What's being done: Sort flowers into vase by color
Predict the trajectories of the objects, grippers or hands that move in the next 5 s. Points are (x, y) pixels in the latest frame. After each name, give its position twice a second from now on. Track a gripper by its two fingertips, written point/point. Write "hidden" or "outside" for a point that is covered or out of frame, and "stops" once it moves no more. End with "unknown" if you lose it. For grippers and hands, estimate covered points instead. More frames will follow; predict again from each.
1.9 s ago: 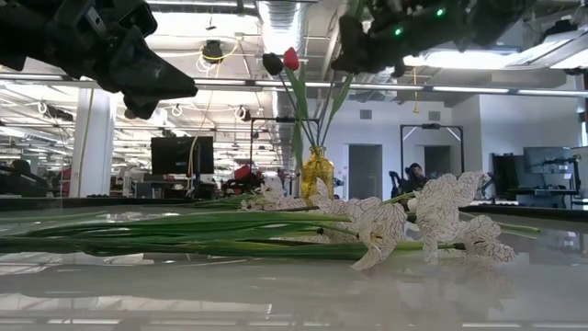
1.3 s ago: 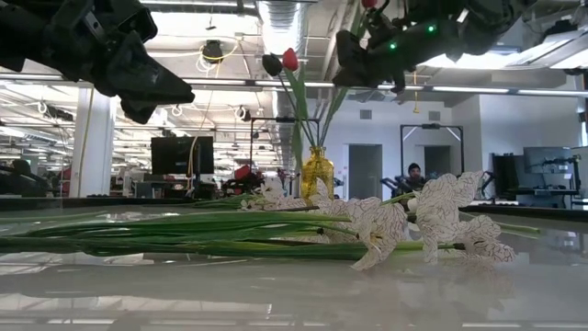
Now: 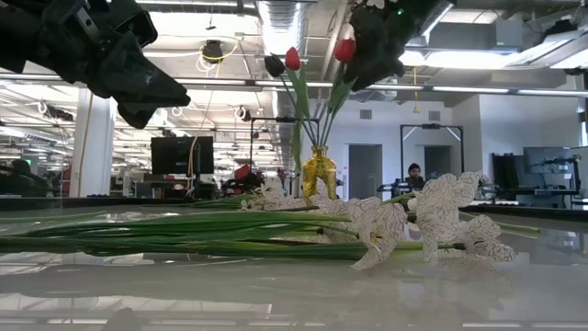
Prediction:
white tulip: (450, 217) (450, 217) (450, 217) (450, 217) (450, 217) (402, 130) (295, 45) (216, 47) (201, 50) (176, 43) hidden
robot's left gripper: (189, 102)/(187, 97) (178, 116)/(174, 109) (188, 125)/(176, 111) (215, 128)/(205, 112) (220, 122)/(209, 104) (220, 122)/(210, 103) (233, 58)/(219, 32) (232, 46)/(217, 17) (223, 25)/(213, 9) (205, 0)/(205, 0) outside
robot's right gripper: (342, 82)/(352, 91) (391, 83)/(397, 92) (433, 139)/(444, 142) (439, 203)/(456, 200) (450, 223)/(453, 222) (397, 159)/(398, 159) outside outside outside outside outside/(206, 9)

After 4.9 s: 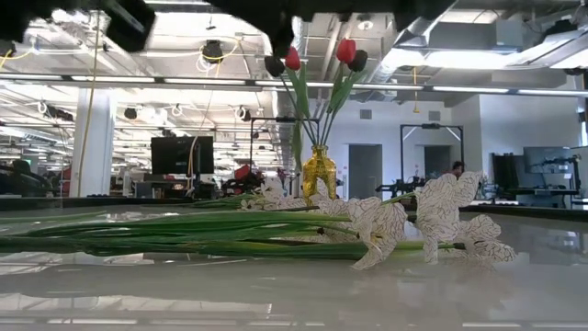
robot's left gripper: outside outside outside outside outside outside outside (86, 105)/(78, 94) (143, 92)/(147, 85) (188, 131)/(192, 131) (197, 197)/(197, 201)
robot's right gripper: outside outside/(202, 10) outside/(201, 8) outside/(201, 8) outside/(202, 14) outside/(203, 16) (209, 3)/(212, 41) (214, 30)/(220, 63) (214, 32)/(220, 65) (222, 41)/(229, 73) (241, 103)/(248, 122)

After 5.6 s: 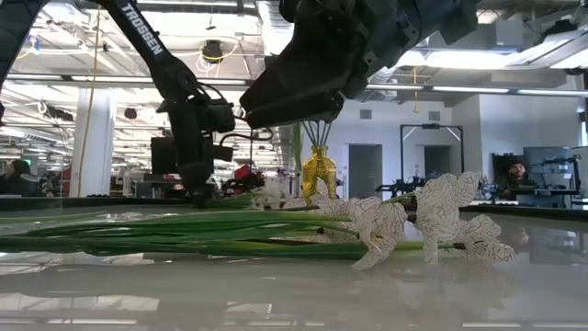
white veined iris with green leaves: (244, 200) (237, 85) hidden hidden hidden hidden hidden hidden hidden hidden hidden
robot's left gripper: (193, 210)/(193, 210) (203, 116)/(203, 116) outside outside outside outside outside outside outside outside outside
robot's right gripper: (242, 111)/(249, 128) (239, 95)/(246, 117) (220, 61)/(230, 90) (210, 53)/(223, 83) (211, 59)/(224, 88) (213, 68)/(225, 93) (215, 75)/(227, 98) (215, 76)/(227, 99) (215, 77)/(228, 99) (219, 85)/(231, 106) (219, 85)/(231, 107)

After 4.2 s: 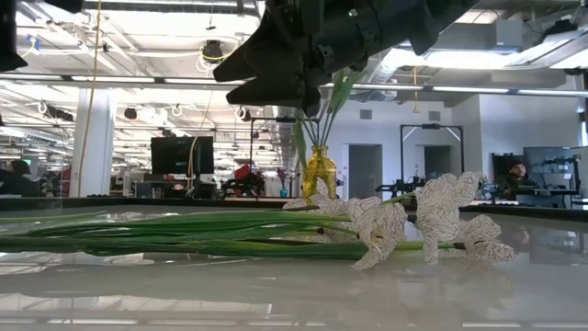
robot's right gripper: (215, 79)/(228, 101) (218, 82)/(230, 104) (220, 88)/(232, 109) (220, 88)/(232, 109) (220, 87)/(232, 109) (220, 87)/(232, 108) (220, 87)/(232, 108) (220, 87)/(232, 109) (224, 95)/(236, 115) (221, 92)/(234, 112) (218, 86)/(231, 107)

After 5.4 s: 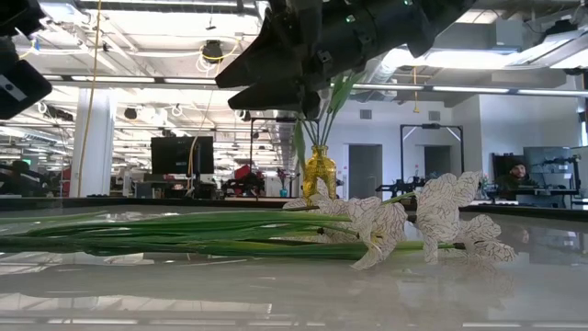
white veined iris with green leaves: (280, 232) (280, 232) (280, 232) (280, 232) (280, 232) (280, 232) (280, 232) (280, 232) (280, 232) (283, 149) (286, 65)
robot's left gripper: outside outside outside outside (42, 78)/(18, 50) (87, 62)/(79, 42) (107, 35)/(105, 21) (110, 45)/(108, 33) (110, 45)/(108, 32) (110, 45)/(108, 33) (110, 37)/(108, 22)
robot's right gripper: (217, 85)/(230, 105) (217, 82)/(228, 105) (217, 81)/(228, 104) (217, 81)/(228, 104) (216, 77)/(226, 102) (208, 16)/(218, 55) outside/(219, 14) (90, 90)/(129, 122) (23, 232)/(76, 228) (128, 282)/(134, 275) (232, 74)/(232, 73)

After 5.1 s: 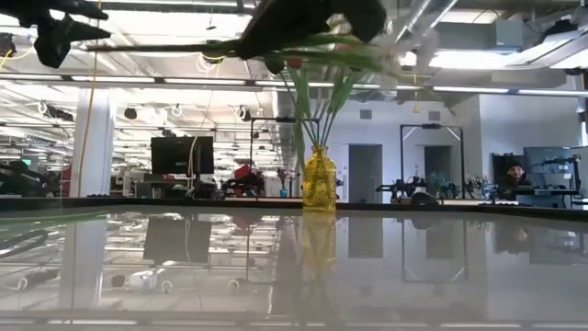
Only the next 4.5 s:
white veined iris with green leaves: (287, 49) (210, 25) (152, 7) (163, 10) (158, 9) (158, 9) (148, 14) hidden hidden hidden
robot's left gripper: (111, 32)/(109, 18) outside outside (189, 10)/outside (192, 14)/(190, 5) (190, 12)/(190, 11) (195, 18)/(195, 18) outside outside outside
robot's right gripper: (241, 58)/(241, 56) (230, 29)/(229, 26) outside outside outside (201, 1)/outside (191, 12)/outside (184, 31)/(188, 37) outside outside

